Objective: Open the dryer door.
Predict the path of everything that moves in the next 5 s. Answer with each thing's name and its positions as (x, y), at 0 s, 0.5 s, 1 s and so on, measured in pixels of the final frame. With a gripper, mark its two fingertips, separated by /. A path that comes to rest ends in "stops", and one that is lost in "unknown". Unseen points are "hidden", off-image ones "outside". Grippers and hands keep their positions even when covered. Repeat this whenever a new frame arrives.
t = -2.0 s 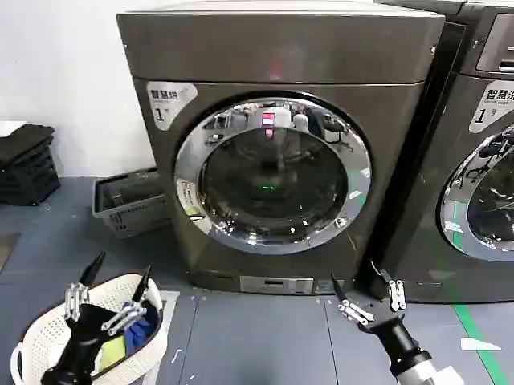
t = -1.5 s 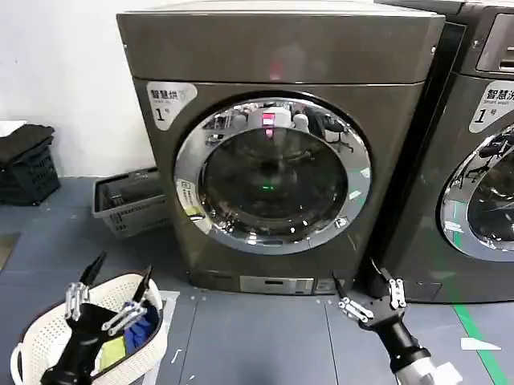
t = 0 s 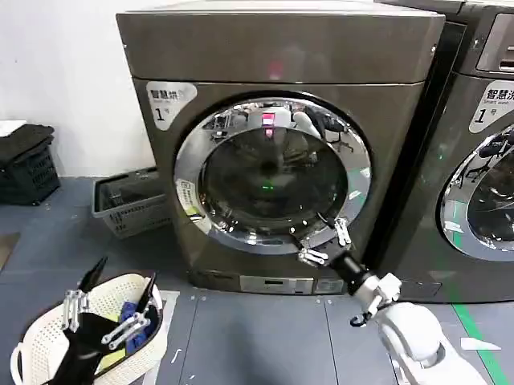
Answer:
right gripper: (289, 233)/(318, 213) (263, 224)/(292, 204) (246, 223)/(272, 200) (231, 220)/(259, 195) (219, 211)/(247, 188) (209, 209)/(238, 186) (202, 209)/(229, 186) (192, 209)/(218, 187) (184, 209)/(210, 187) (179, 209)/(204, 187) (176, 212)/(199, 189)

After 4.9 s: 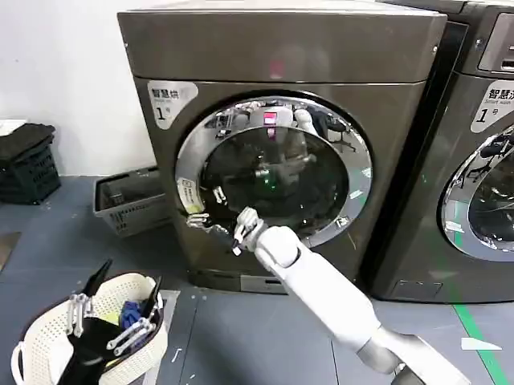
round chrome-rimmed glass dryer door: (272, 175) (271, 178) (271, 183) (269, 191) (271, 200) (272, 209) (275, 217) stops
left gripper: (112, 259)/(161, 276) (112, 260)/(161, 277) (108, 260)/(157, 276) (86, 252)/(133, 265) (82, 245)/(128, 257) (86, 239)/(129, 252) (98, 236)/(138, 248) (113, 232)/(151, 245) (127, 227)/(162, 241) (140, 222)/(174, 237) (155, 221)/(187, 240)
right gripper: (177, 209)/(200, 187) (172, 224)/(195, 197) (170, 237)/(191, 209) (173, 259)/(194, 221) (188, 285)/(197, 241) (201, 305)/(202, 254) (215, 325)/(210, 268) (231, 327)/(224, 270) (248, 317)/(240, 264) (266, 308)/(255, 257) (295, 310)/(286, 259)

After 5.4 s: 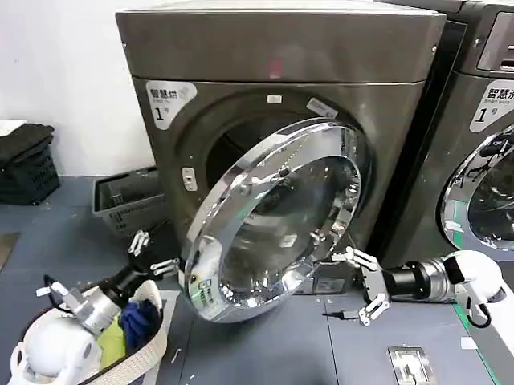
round chrome-rimmed glass dryer door: (276, 220) (279, 223) (292, 237) (307, 250) (320, 260) (362, 272) (426, 273) (449, 266) (465, 256) (470, 242) (470, 233)
left gripper: (168, 221)/(198, 243) (190, 220)/(218, 247) (215, 225)/(242, 257) (239, 229)/(266, 268) (263, 232)/(291, 277) (309, 238)/(331, 285) (366, 257)/(384, 304) (427, 275)/(448, 328) (459, 276)/(482, 328) (436, 252)/(462, 291) (415, 237)/(444, 268)
right gripper: (321, 314)/(313, 263) (334, 330)/(328, 275) (350, 346)/(348, 289) (389, 347)/(396, 295) (444, 341)/(463, 300) outside outside outside outside outside outside

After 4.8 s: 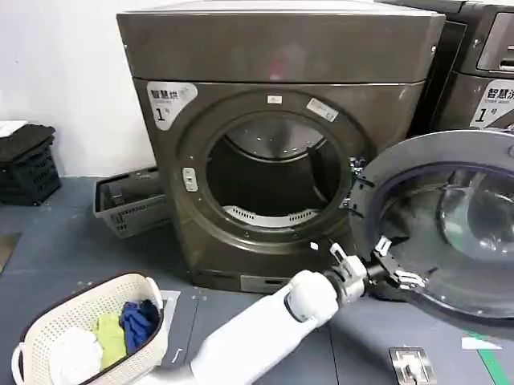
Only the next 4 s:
left gripper: (410, 237)/(438, 268) (423, 235)/(453, 269) (435, 233)/(468, 269) (362, 231)/(396, 260) (223, 237)/(253, 253) (158, 281)/(188, 283) (112, 335)/(142, 322) (106, 343)/(136, 330) (103, 345)/(133, 330)

